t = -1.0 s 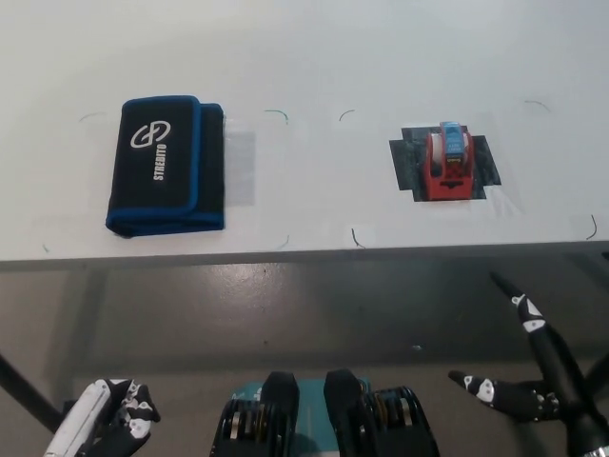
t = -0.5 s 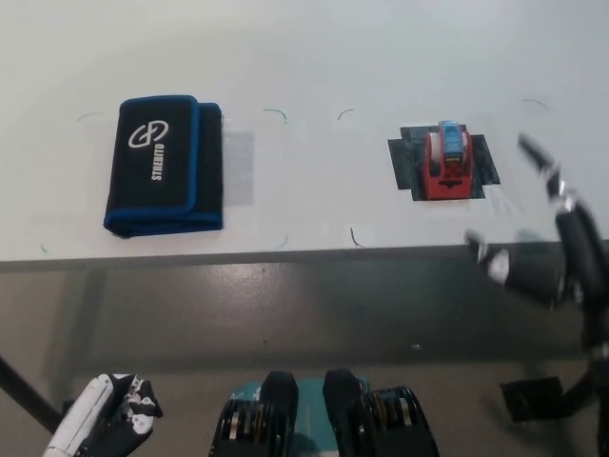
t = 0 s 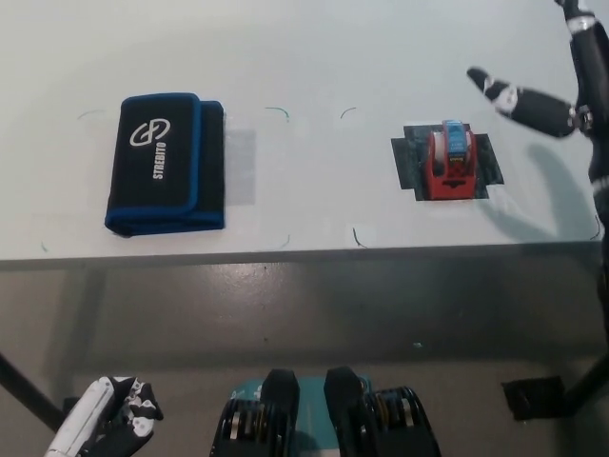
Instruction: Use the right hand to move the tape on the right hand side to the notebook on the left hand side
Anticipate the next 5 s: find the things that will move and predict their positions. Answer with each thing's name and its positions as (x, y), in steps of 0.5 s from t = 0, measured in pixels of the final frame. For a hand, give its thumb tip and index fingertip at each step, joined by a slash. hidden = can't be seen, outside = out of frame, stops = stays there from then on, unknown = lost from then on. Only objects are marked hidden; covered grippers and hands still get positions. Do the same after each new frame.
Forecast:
red tape dispenser: (449, 163) (449, 163) (449, 163) (449, 163) (444, 164) (417, 168) (368, 173) (317, 184) (305, 187) stops
left robot hand: (147, 385)/(162, 418) (147, 386)/(162, 419) (148, 383)/(163, 416) (148, 381)/(162, 414) (146, 384)/(161, 417) (143, 381)/(158, 414) (141, 374)/(157, 408) (142, 369)/(159, 403) (145, 365)/(161, 399) stops
right robot hand: (469, 71)/(545, 0) (468, 53)/(524, 0) (462, 79)/(514, 1) (435, 154)/(477, 94) (422, 169)/(460, 116) (390, 172)/(425, 127) (343, 169)/(378, 129) (290, 176)/(324, 137) (278, 180)/(312, 138) (317, 155)/(349, 92) (387, 185)/(420, 99)

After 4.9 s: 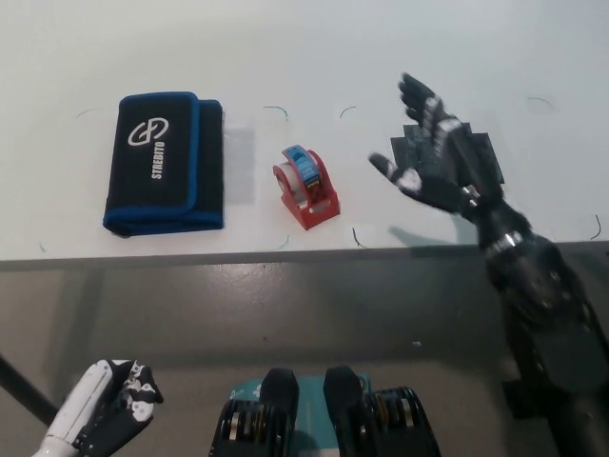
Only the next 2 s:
left robot hand: (146, 368)/(162, 401) (147, 358)/(163, 391) (145, 382)/(160, 415) (147, 381)/(162, 415) (150, 383)/(165, 417)
right robot hand: (371, 157)/(404, 75) (453, 295)/(481, 193) (466, 387)/(495, 289) (463, 395)/(483, 300) (467, 399)/(486, 302)

